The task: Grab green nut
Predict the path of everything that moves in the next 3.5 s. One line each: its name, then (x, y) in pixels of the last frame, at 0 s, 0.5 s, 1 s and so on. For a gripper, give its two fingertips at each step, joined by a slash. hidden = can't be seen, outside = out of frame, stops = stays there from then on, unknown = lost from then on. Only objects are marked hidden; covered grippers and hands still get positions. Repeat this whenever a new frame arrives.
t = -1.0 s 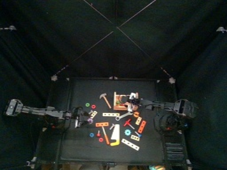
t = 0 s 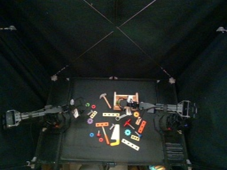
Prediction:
robot's left gripper: (85, 105)/(87, 112) (84, 102)/(87, 109) (85, 103)/(87, 110) (86, 101)/(89, 107) (88, 101)/(92, 107) (87, 102)/(90, 108) stops

